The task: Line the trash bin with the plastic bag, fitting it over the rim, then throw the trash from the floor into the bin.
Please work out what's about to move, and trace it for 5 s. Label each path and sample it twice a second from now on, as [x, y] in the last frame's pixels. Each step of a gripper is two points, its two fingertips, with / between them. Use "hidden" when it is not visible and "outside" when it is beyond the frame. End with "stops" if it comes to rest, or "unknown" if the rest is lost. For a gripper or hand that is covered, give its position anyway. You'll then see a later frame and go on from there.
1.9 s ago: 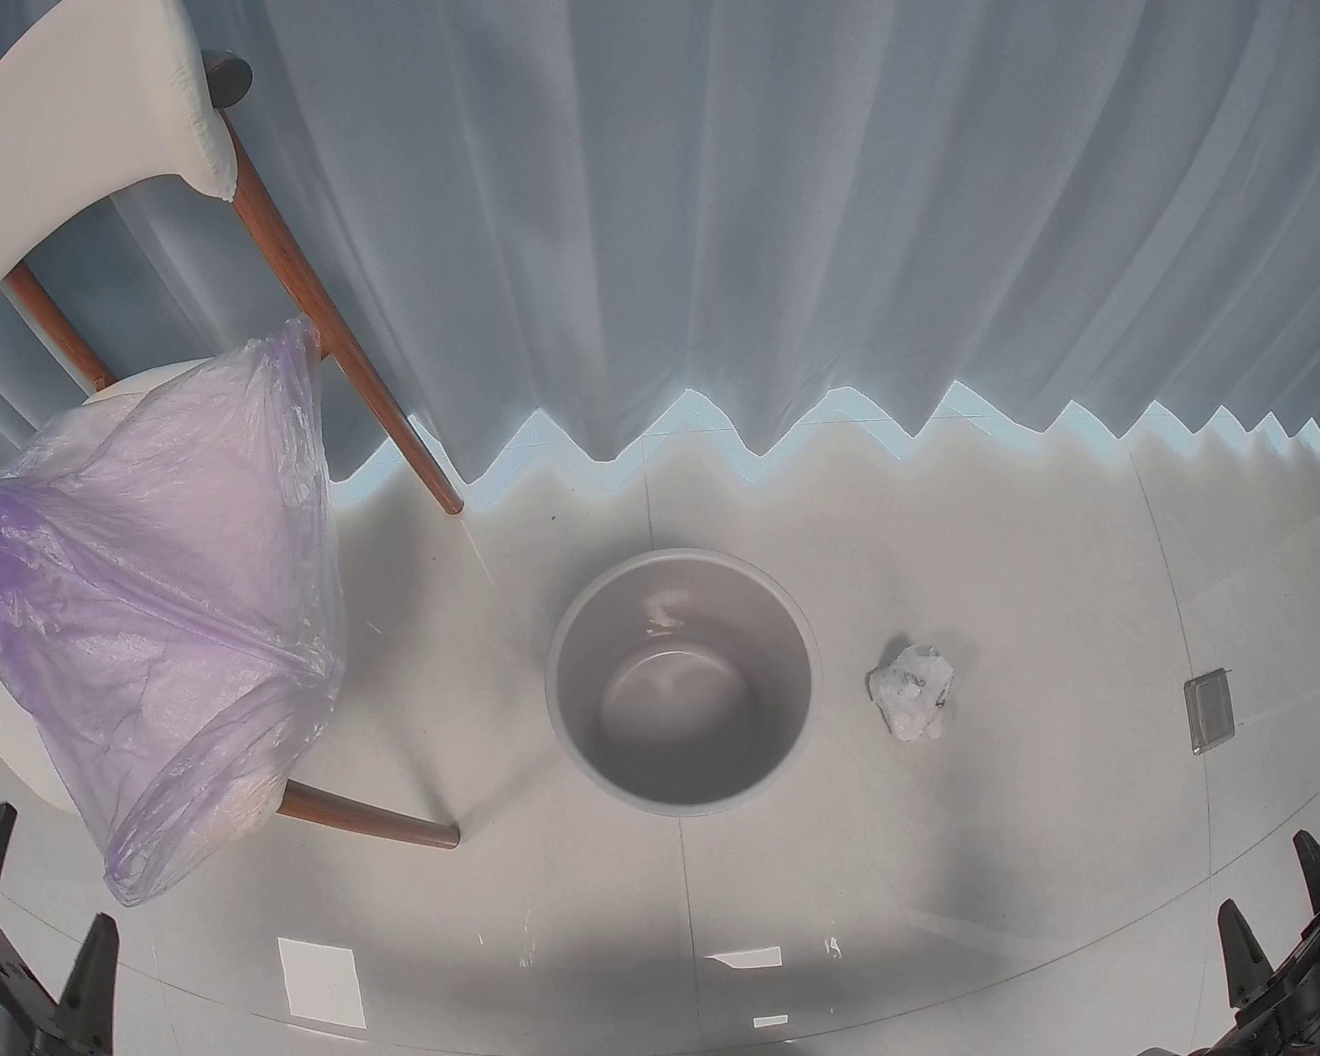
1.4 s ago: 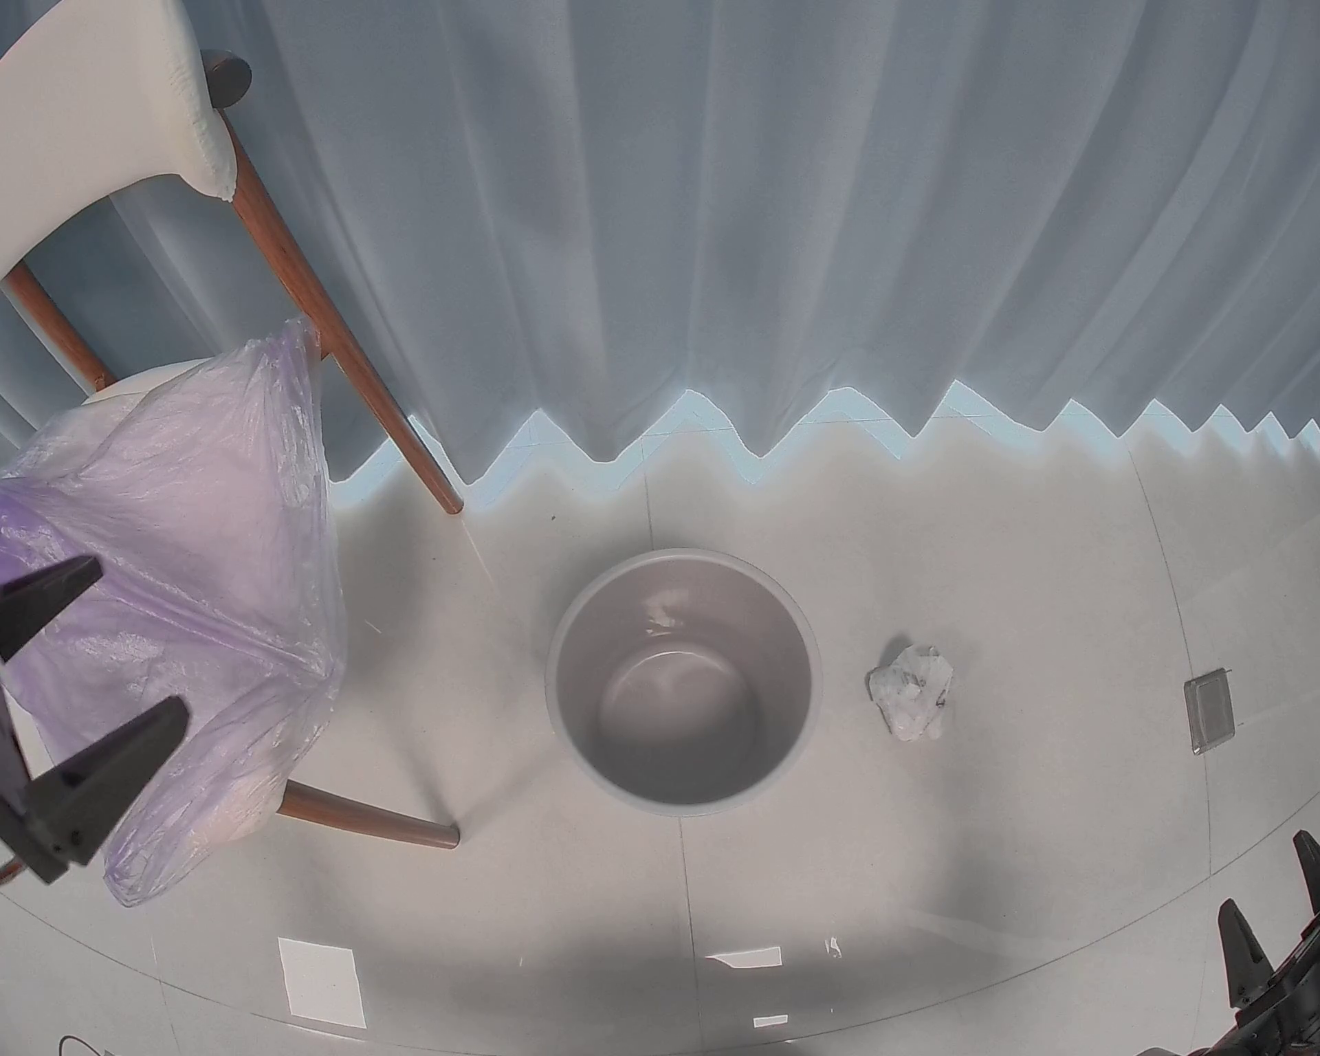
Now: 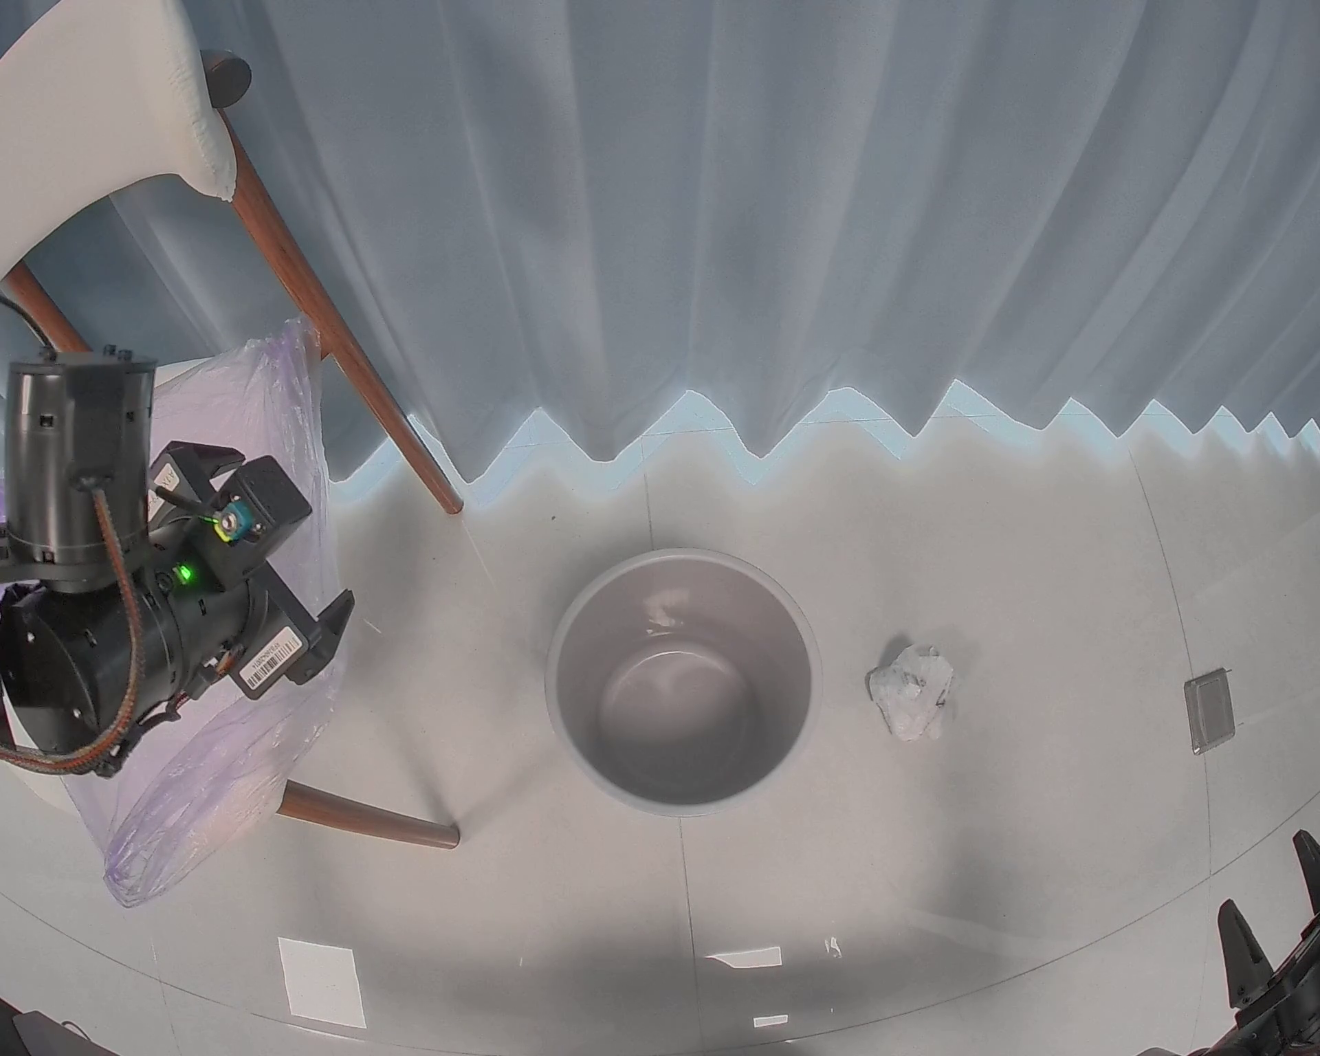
purple plastic bag: [171, 602] [171, 602] [171, 602] [168, 599] [152, 588] [125, 572] [115, 569] [132, 576] [151, 580] [173, 586] [213, 589]
robot's left gripper: [238, 462]/[339, 593] [261, 522]/[358, 649] [256, 559]/[353, 682] [243, 569]/[336, 687] [260, 640]/[265, 646] [196, 621]/[202, 626] [166, 615]/[173, 618] [204, 630]/[210, 633] [224, 617]/[230, 620] [234, 612]/[239, 614] [267, 579]/[271, 582]

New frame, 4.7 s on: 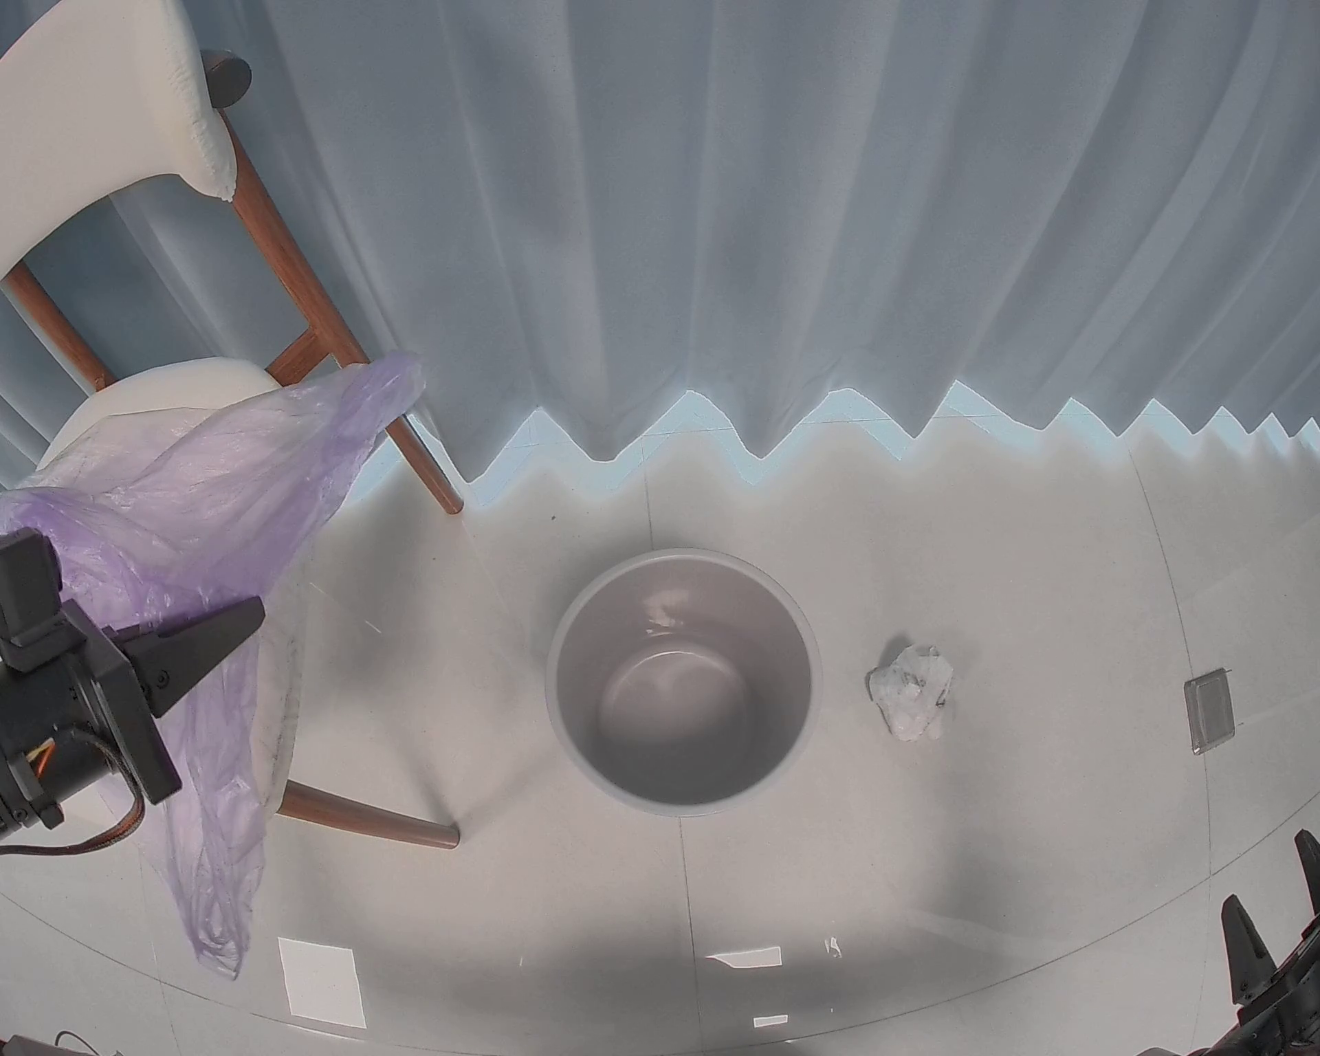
purple plastic bag: [184, 590] [233, 588] [285, 588] [322, 564] [381, 559] [450, 562] [532, 560] [608, 562] [663, 572] [713, 583] [727, 587]
robot's left gripper: [248, 602]/[252, 604] [291, 583]/[296, 586] [339, 562]/[342, 566] [381, 493]/[385, 496] [464, 445]/[468, 448] [563, 421]/[568, 424] [666, 363]/[673, 365] [761, 334]/[770, 336] [802, 333]/[811, 335] [795, 341]/[804, 343] [779, 391]/[788, 394]

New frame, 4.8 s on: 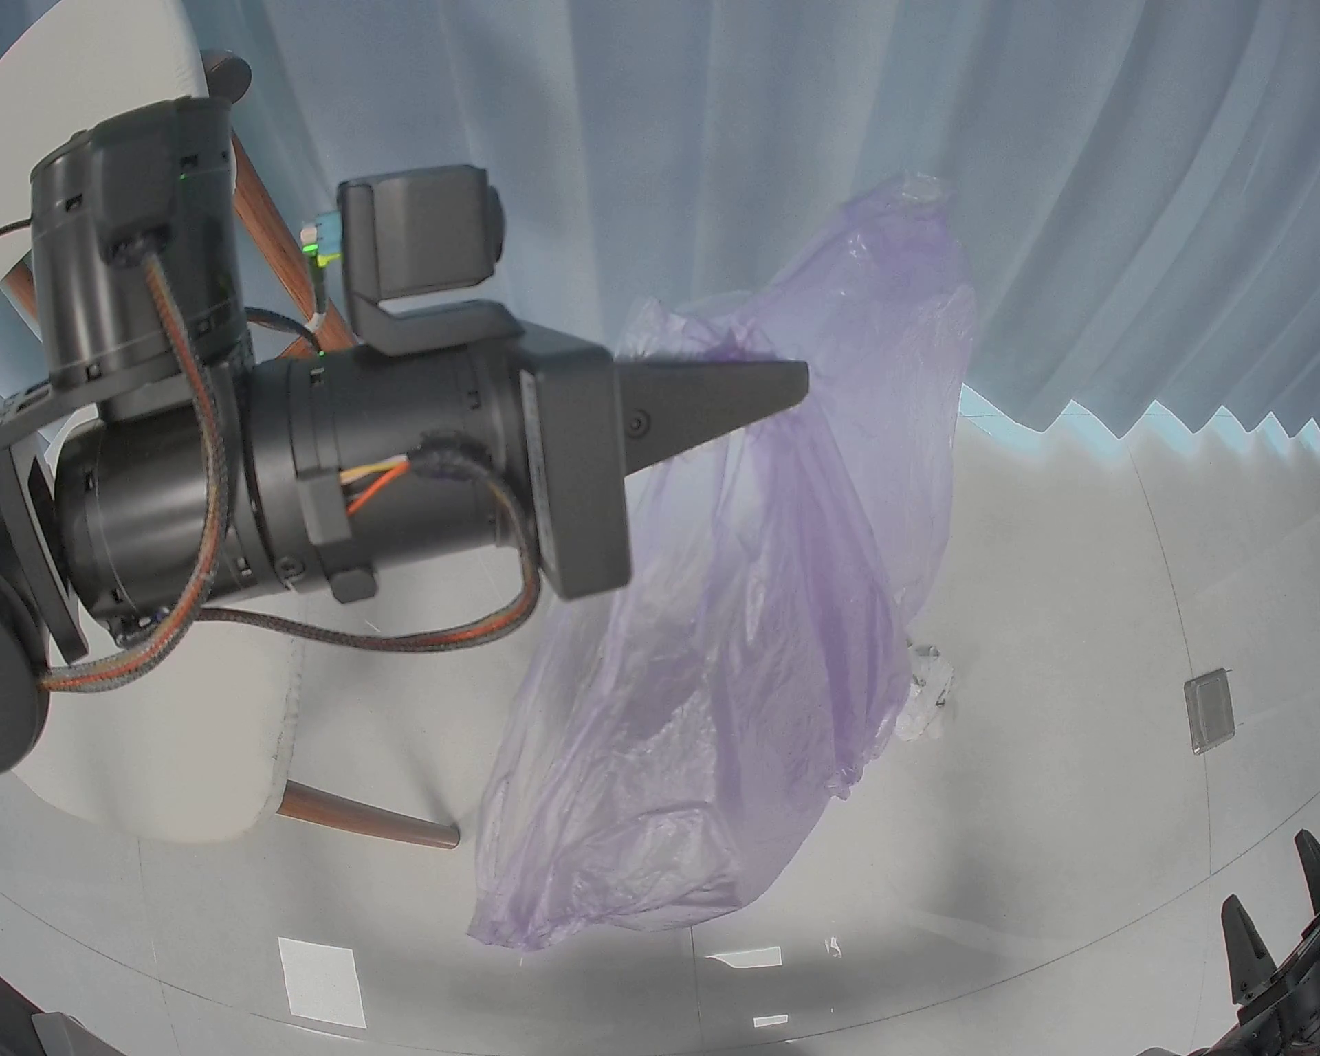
purple plastic bag: [742, 590] [703, 582] [666, 582] [642, 601] [618, 619] [610, 639] [618, 646] [630, 633] [643, 622] [654, 619] [654, 633]
robot's left gripper: [786, 363]/[794, 365] [748, 385]/[756, 388] [698, 397]/[706, 399] [675, 418]/[682, 421] [658, 472]/[665, 475] [654, 521]/[661, 525] [669, 505]/[675, 509] [666, 527]/[672, 530] [667, 543]/[673, 546] [678, 548]/[684, 550] [670, 582]/[675, 584]

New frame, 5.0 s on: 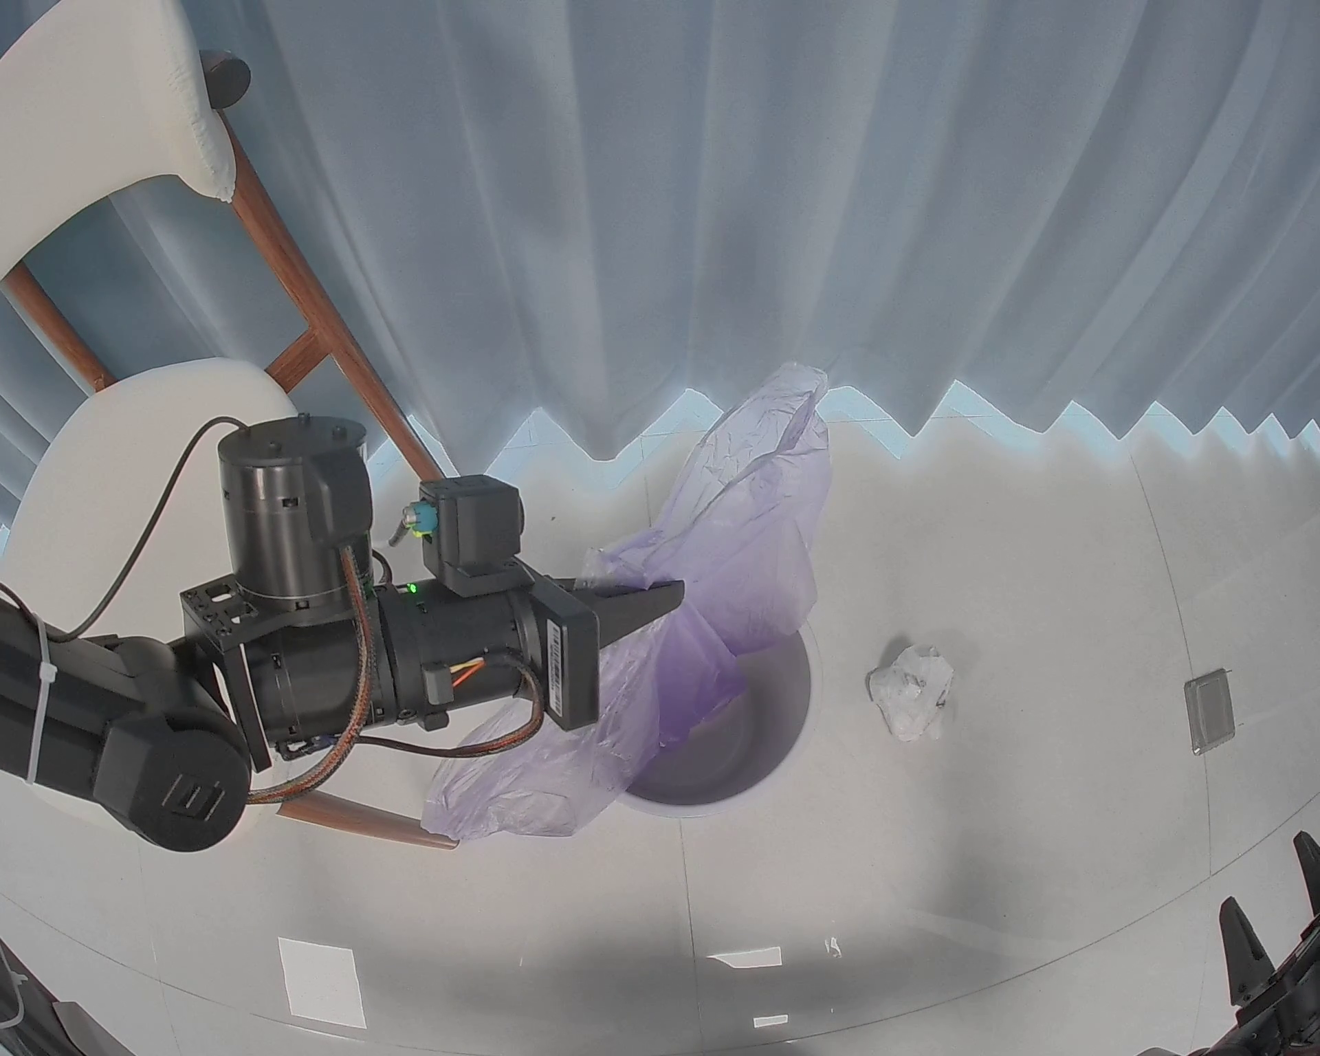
purple plastic bag: [654, 633] [657, 642] [660, 651] [665, 658] stops
robot's left gripper: [670, 582]/[675, 584] [649, 597]/[654, 600] [656, 619]/[661, 622] [667, 630]/[672, 633] stops
robot's right gripper: [1224, 909]/[1292, 845] [1223, 911]/[1293, 844] [1227, 906]/[1296, 842] [1229, 903]/[1297, 841] [1241, 891]/[1308, 828] [1278, 860]/outside [1271, 800]/[1302, 758] [1226, 699]/[1265, 686] [1151, 656]/[1206, 657] [1077, 689]/[1142, 681] [1032, 652]/[1101, 648]

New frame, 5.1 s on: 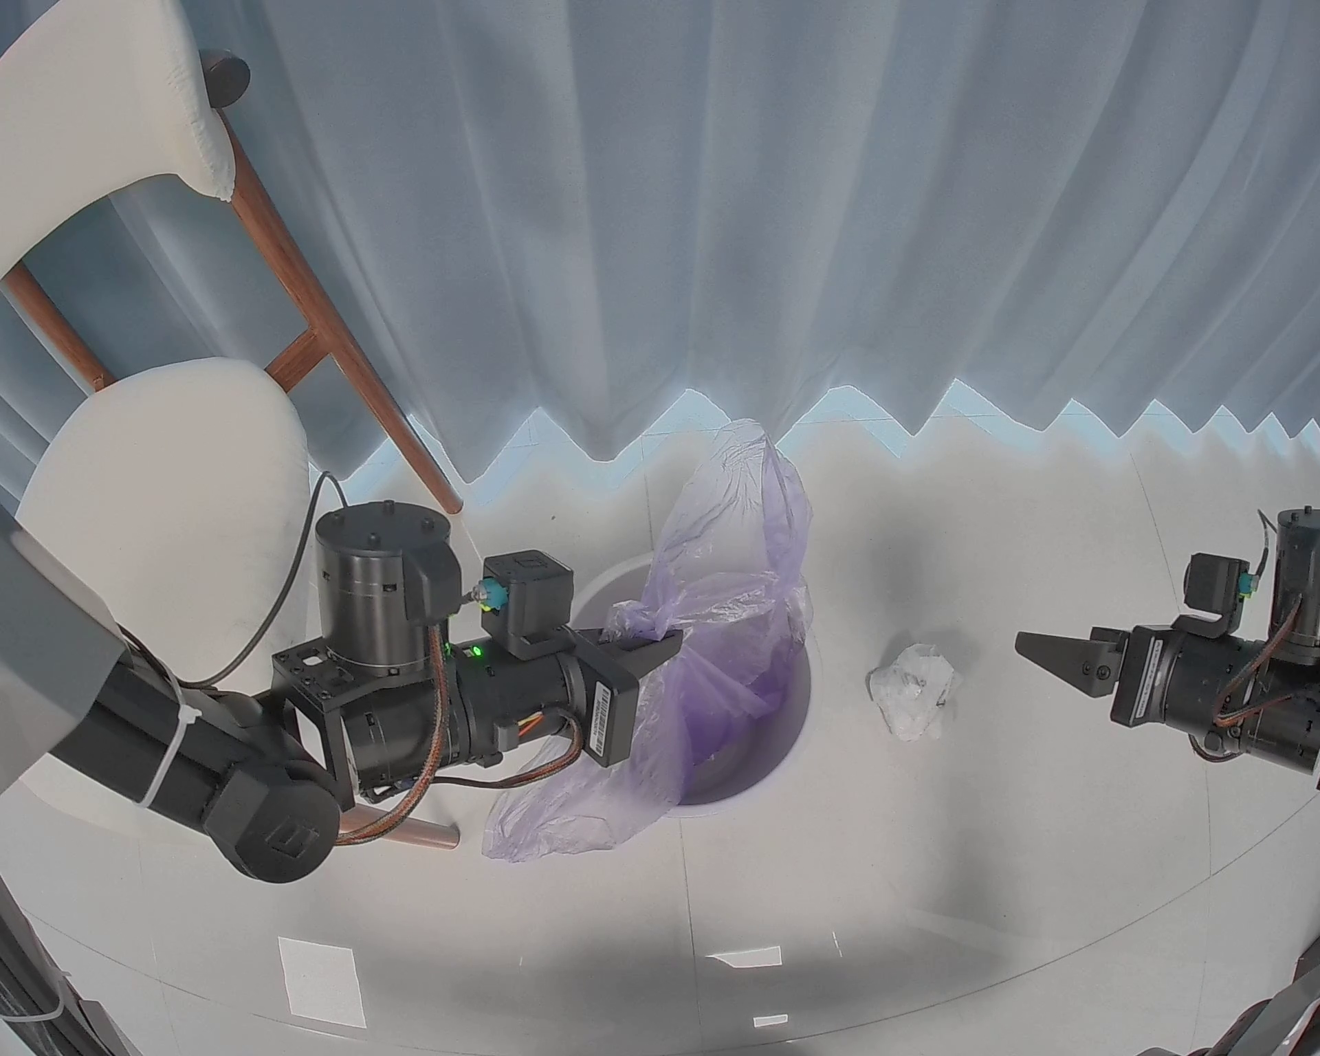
robot's right gripper: [1021, 649]/[1092, 645] [978, 629]/[1053, 621] [947, 651]/[1025, 640] [904, 613]/[985, 604] [865, 574]/[948, 569] [843, 565]/[926, 561] [865, 533]/[870, 533] [816, 528]/[821, 528] [785, 533]/[790, 532] [746, 573]/[751, 571] [720, 616]/[725, 614]

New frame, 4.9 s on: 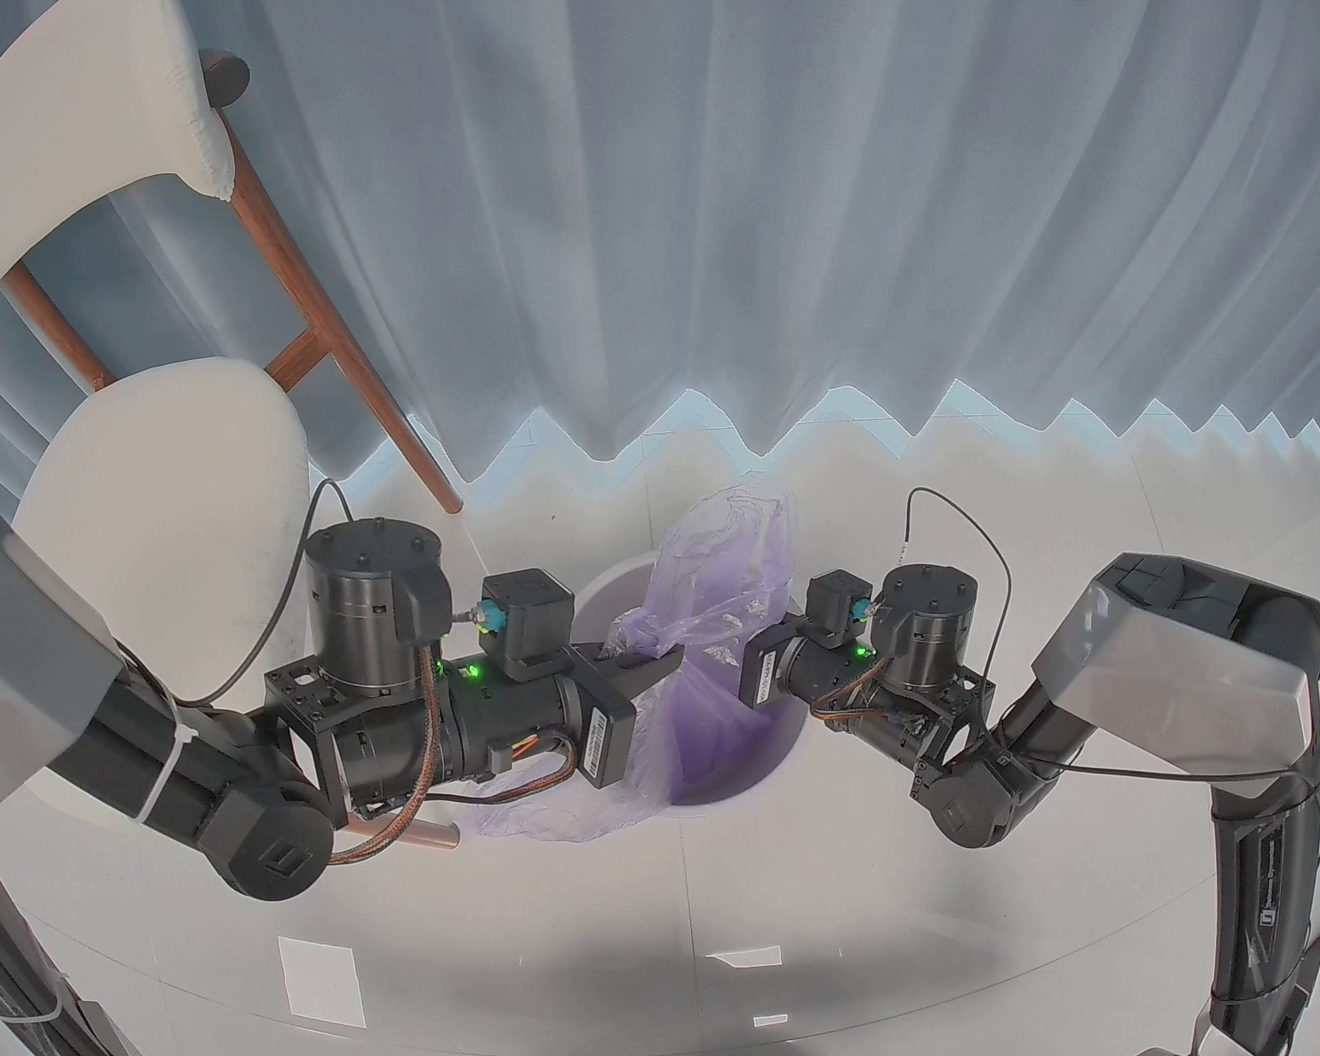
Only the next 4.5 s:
robot's right gripper: [724, 612]/[729, 610] [701, 636]/[706, 634] [741, 646]/[746, 644] [776, 707]/[781, 704] [707, 798]/[712, 794] [650, 845]/[655, 841] [622, 868]/[627, 863] [615, 877]/[620, 873] [604, 861]/[609, 857] [592, 822]/[597, 818]

